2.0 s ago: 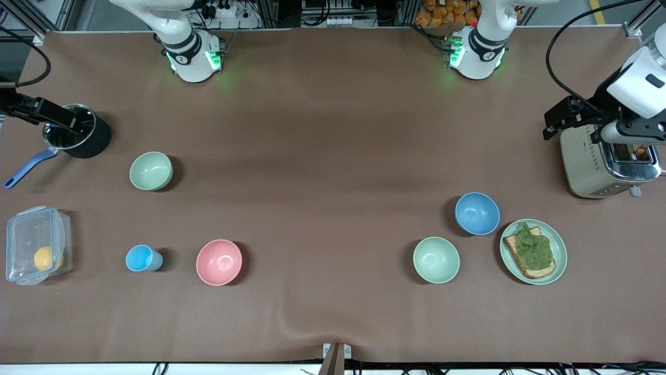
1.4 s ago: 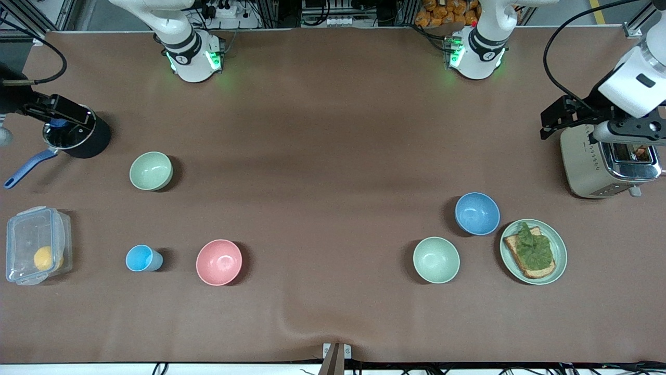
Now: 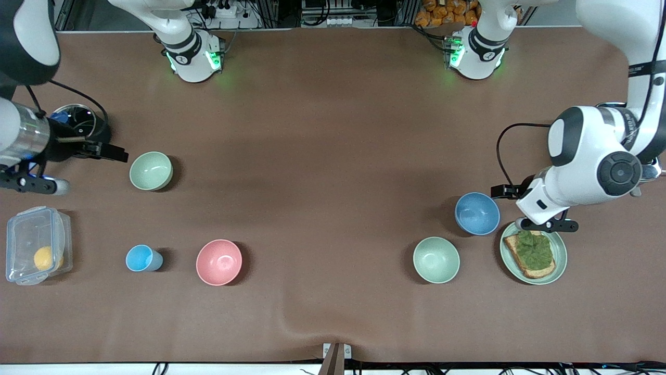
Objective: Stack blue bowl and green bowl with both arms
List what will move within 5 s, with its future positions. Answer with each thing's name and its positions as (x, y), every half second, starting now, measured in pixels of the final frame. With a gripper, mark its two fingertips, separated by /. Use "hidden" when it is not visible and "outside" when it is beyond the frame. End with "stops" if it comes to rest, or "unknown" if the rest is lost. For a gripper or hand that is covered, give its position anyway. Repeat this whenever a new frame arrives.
green bowl: (151, 171) (151, 171) (151, 171) (151, 171) (151, 171) (151, 171) (151, 171) (152, 170) (160, 160) (182, 154) (242, 152)
blue bowl: (477, 214) (477, 214) (477, 214) (477, 214) (481, 220) (486, 223) (489, 226) (489, 226) (489, 227) (489, 230) (495, 239)
robot's left gripper: (495, 196)/(527, 197) (492, 207)/(521, 206) (481, 214)/(508, 213) (489, 215)/(498, 215) (498, 221)/(500, 221) (505, 224)/(506, 224) (505, 225)/(506, 225) (505, 225)/(506, 225) (505, 225)/(506, 225) (503, 227)/(504, 227) (508, 235)/(509, 235)
robot's right gripper: (89, 153)/(125, 158) (89, 161)/(124, 166) (86, 161)/(114, 166) (110, 158)/(135, 161) (107, 157)/(130, 159) (115, 159)/(132, 161) (123, 159)/(137, 163) (136, 162)/(140, 162) (143, 157)/(144, 157) (159, 150)/(160, 150) (226, 143)/(227, 144)

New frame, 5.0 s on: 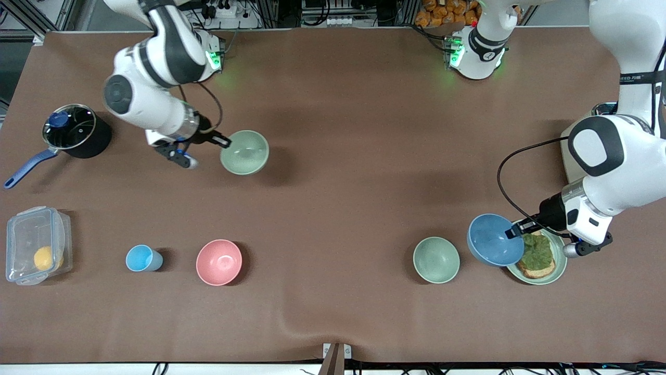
green bowl: (245, 152) (294, 159) (312, 159) (317, 161) stops
blue bowl: (495, 240) (493, 241) (481, 239) (474, 236) (467, 231) (432, 213) (376, 186) (343, 169) (332, 163) (326, 160) (321, 158)
robot's left gripper: (508, 236)/(509, 235) (504, 235)/(505, 235) (492, 233)/(493, 233) (487, 231)/(489, 231) (481, 227)/(482, 226) (447, 212)/(448, 212) (391, 182)/(392, 181) (354, 163)/(356, 162) (349, 158)/(351, 158) (345, 156)/(346, 156) (338, 154)/(340, 154)
robot's right gripper: (229, 143)/(230, 144) (280, 149)/(281, 149) (298, 149)/(299, 149) (307, 147)/(309, 149) (299, 140)/(315, 154) (283, 138)/(301, 159) (270, 152)/(289, 171) (284, 166)/(300, 185) (289, 168)/(302, 189) stops

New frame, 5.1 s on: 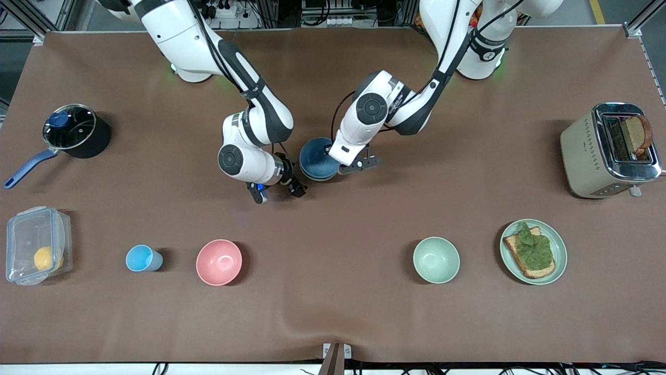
robot's left gripper: (338, 154)/(339, 154) (335, 154)/(337, 154) (326, 158)/(341, 155) (337, 173)/(364, 166) (400, 212)/(429, 198) (464, 208)/(497, 197) (518, 178)/(553, 166) (543, 145)/(582, 139) (551, 141)/(593, 143) (555, 139)/(598, 141) (556, 133)/(599, 135)
robot's right gripper: (293, 166)/(305, 188) (293, 166)/(305, 188) (293, 166)/(305, 188) (291, 163)/(304, 185) (265, 158)/(280, 179) (214, 152)/(237, 171) (155, 160)/(180, 175) (112, 153)/(142, 168) (74, 154)/(103, 169) (56, 138)/(89, 148) (60, 136)/(95, 144)

